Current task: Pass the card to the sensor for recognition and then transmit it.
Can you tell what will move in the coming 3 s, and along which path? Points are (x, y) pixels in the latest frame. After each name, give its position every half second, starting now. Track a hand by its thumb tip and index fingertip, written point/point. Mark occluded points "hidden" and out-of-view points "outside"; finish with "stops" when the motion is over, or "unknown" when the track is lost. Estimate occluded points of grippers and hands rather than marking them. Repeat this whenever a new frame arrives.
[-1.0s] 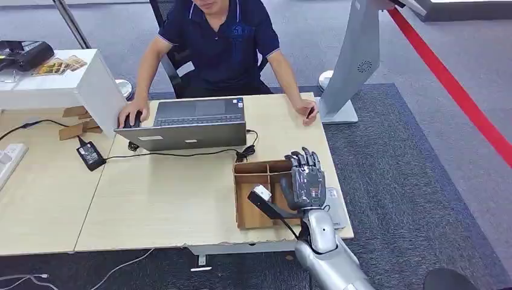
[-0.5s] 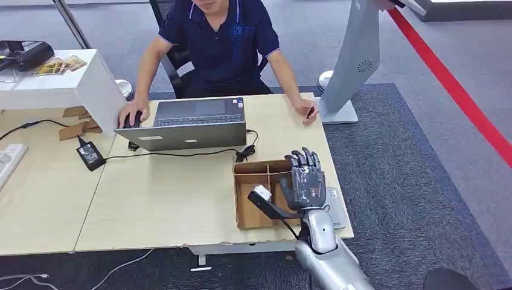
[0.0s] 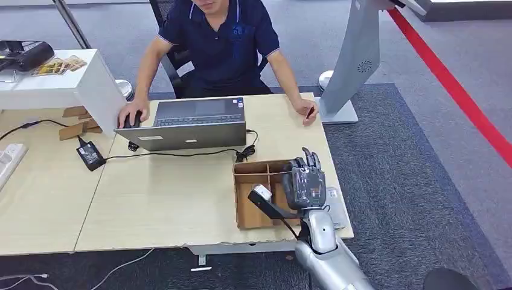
thin printed card: (282, 173) (285, 174) (355, 134) (387, 114) (393, 106) (368, 111) (332, 123)
yellow picture card: (310, 113) (310, 113) (311, 112) hidden hidden (312, 128) (310, 124)
robot hand: (287, 172)/(290, 164) (288, 172)/(290, 166) (361, 139)/(363, 134) (395, 123)/(397, 118) (404, 119)/(405, 113) (379, 124)/(378, 118) (342, 132)/(342, 127)
human hand on the right: (307, 116)/(306, 123) (307, 116)/(306, 123) (308, 115)/(307, 123) (301, 126)/(302, 133) (288, 146)/(291, 151) (290, 140)/(303, 148) (298, 122)/(311, 133)

